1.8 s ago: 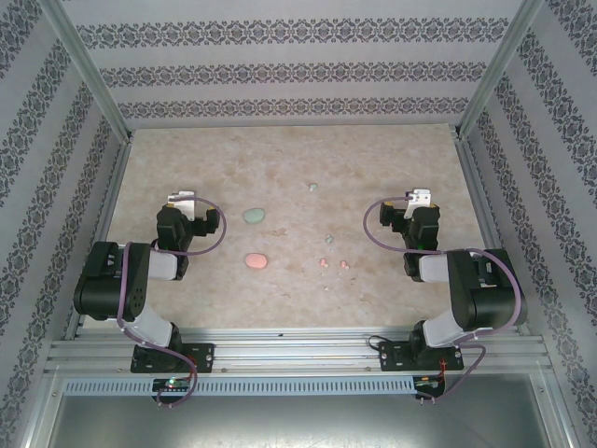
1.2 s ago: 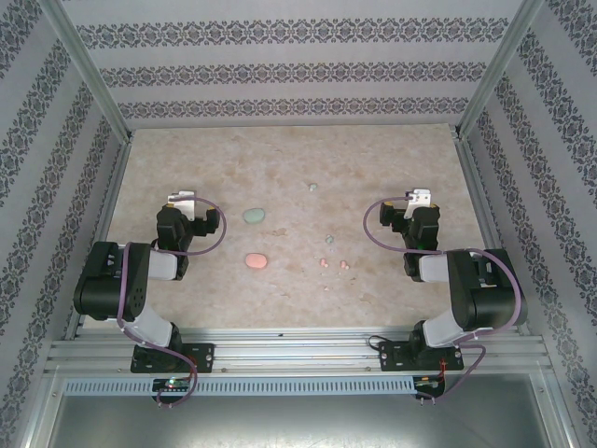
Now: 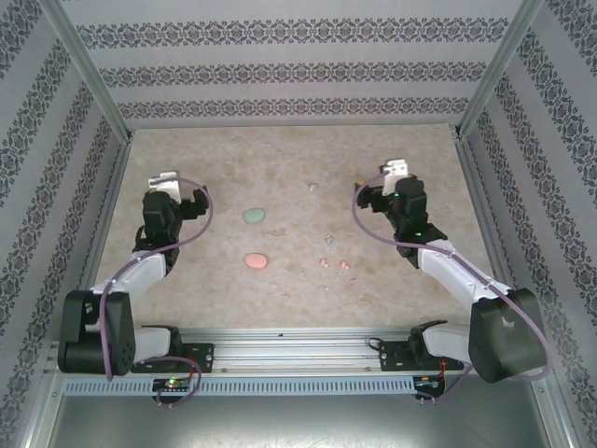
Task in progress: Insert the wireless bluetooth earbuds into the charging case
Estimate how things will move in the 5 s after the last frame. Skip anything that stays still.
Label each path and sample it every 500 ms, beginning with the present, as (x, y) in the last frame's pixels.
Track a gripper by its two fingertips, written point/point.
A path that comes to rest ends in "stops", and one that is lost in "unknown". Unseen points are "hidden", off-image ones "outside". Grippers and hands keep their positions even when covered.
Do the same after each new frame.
pink earbud charging case: (257, 260) (257, 260) hidden hidden hidden hidden hidden (269, 220) (268, 214) (267, 196) (264, 183)
robot's left gripper: (164, 189)/(198, 187) (172, 197)/(205, 193) (197, 224)/(224, 223) (197, 233)/(224, 230) (197, 234)/(224, 230) (197, 230)/(222, 225) (244, 225)/(256, 219) (262, 224)/(269, 218) (269, 216)/(271, 213) (262, 193)/(263, 190) (258, 180)/(258, 177)
robot's right gripper: (363, 182)/(396, 177) (276, 234)/(294, 216) (252, 254)/(265, 237) (250, 274)/(261, 250) (254, 270)/(261, 253) (259, 263)/(264, 251) (264, 232)/(271, 222) (265, 230)/(272, 221) (266, 229)/(278, 214) (277, 194)/(297, 195) (276, 183)/(292, 193)

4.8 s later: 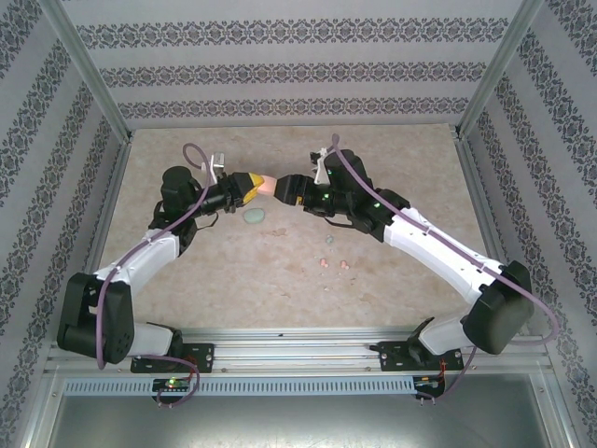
pink earbud charging case: (266, 186) (262, 180) (260, 173) (277, 172) (296, 174) (286, 185) (285, 188) (283, 188) (284, 190) (282, 196) (280, 203)
robot's left gripper: (260, 184)/(261, 181) (257, 178)/(258, 175) (256, 173)/(256, 169) (239, 165)/(239, 161) (237, 154)/(246, 169) (273, 180)/(277, 209) (281, 179)/(283, 202) (283, 182)/(285, 200) (285, 186)/(286, 198) (284, 194)/(284, 206) (279, 205)/(278, 217)
robot's right gripper: (276, 190)/(294, 197) (268, 176)/(282, 187) (261, 172)/(266, 177) (277, 171)/(279, 175) (299, 172)/(301, 176) (287, 185)/(290, 188) (287, 186)/(289, 189) (284, 187)/(286, 191) (283, 186)/(287, 192) (303, 172)/(310, 176) (288, 216)/(299, 202)

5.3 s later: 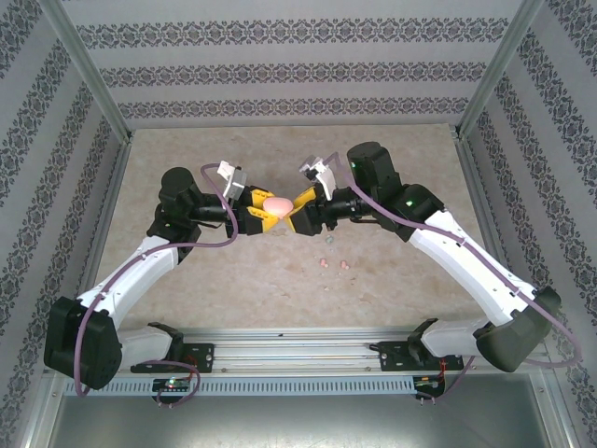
robot's right gripper: (286, 219)/(294, 206) (284, 214)/(292, 203) (284, 207)/(293, 197) (283, 210)/(292, 197) (276, 211)/(284, 197) (276, 212)/(283, 199) (277, 203)/(283, 194) (283, 185)/(294, 177) (285, 184)/(298, 178) (293, 184)/(307, 180) (283, 216)/(299, 200)

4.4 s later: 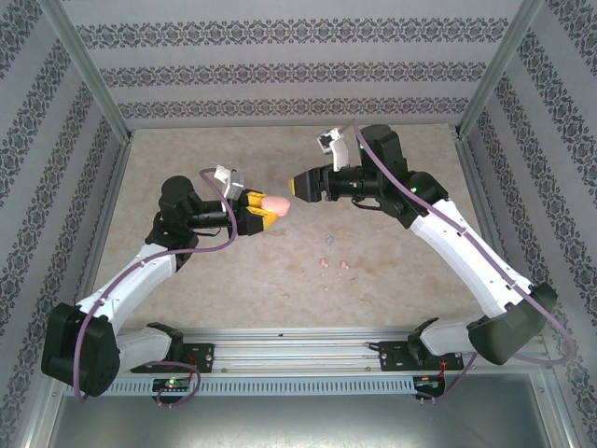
robot's left gripper: (275, 205)/(276, 214) (275, 206)/(276, 215) (275, 206)/(276, 215) (275, 206)/(276, 215) (275, 209)/(275, 218) (275, 211)/(274, 221) (269, 208)/(270, 236) (271, 212)/(272, 232) (272, 213)/(272, 226) stops
robot's right gripper: (291, 184)/(305, 179) (283, 214)/(300, 200) (280, 215)/(296, 199) (282, 208)/(297, 194) (278, 203)/(289, 192) (277, 199)/(278, 197) (276, 205)/(277, 203) (276, 202)/(277, 200) (276, 202)/(277, 200) (275, 205)/(278, 199) (272, 206)/(284, 192)

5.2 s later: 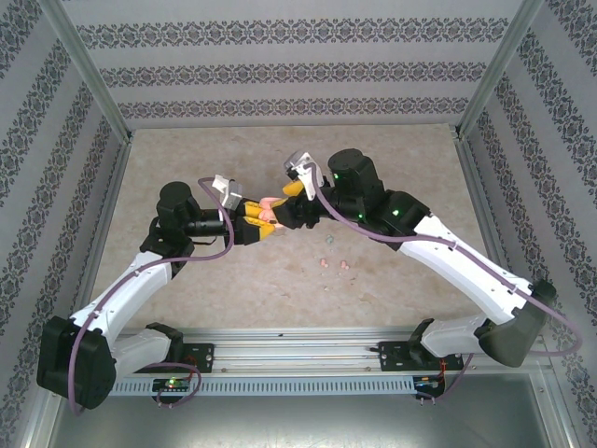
pink earbud: (324, 263) (324, 263) (324, 263) (324, 263) (324, 263) (324, 263) (326, 263) hidden (276, 204) hidden hidden
robot's right gripper: (272, 207)/(284, 192) (292, 200)/(309, 190) (319, 224)/(333, 223) (311, 255)/(323, 253) (315, 262)/(326, 259) (317, 264)/(327, 261) (321, 264)/(325, 263) (313, 231)/(316, 231) (289, 217)/(292, 217) (269, 206)/(271, 206) (263, 203)/(265, 204)

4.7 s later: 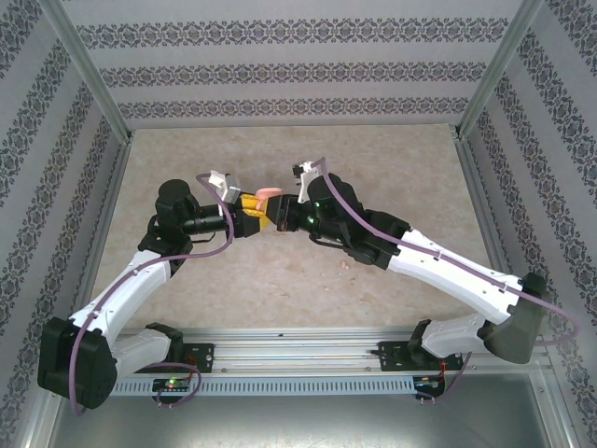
robot's right gripper: (266, 204)/(269, 204) (262, 203)/(264, 203) (258, 208)/(262, 208) (258, 207)/(266, 207) (260, 208)/(268, 208) (262, 208)/(274, 207) (267, 205)/(274, 204) (258, 210)/(263, 209) (265, 202)/(271, 201) (345, 215)/(354, 218) (347, 248)/(357, 251)

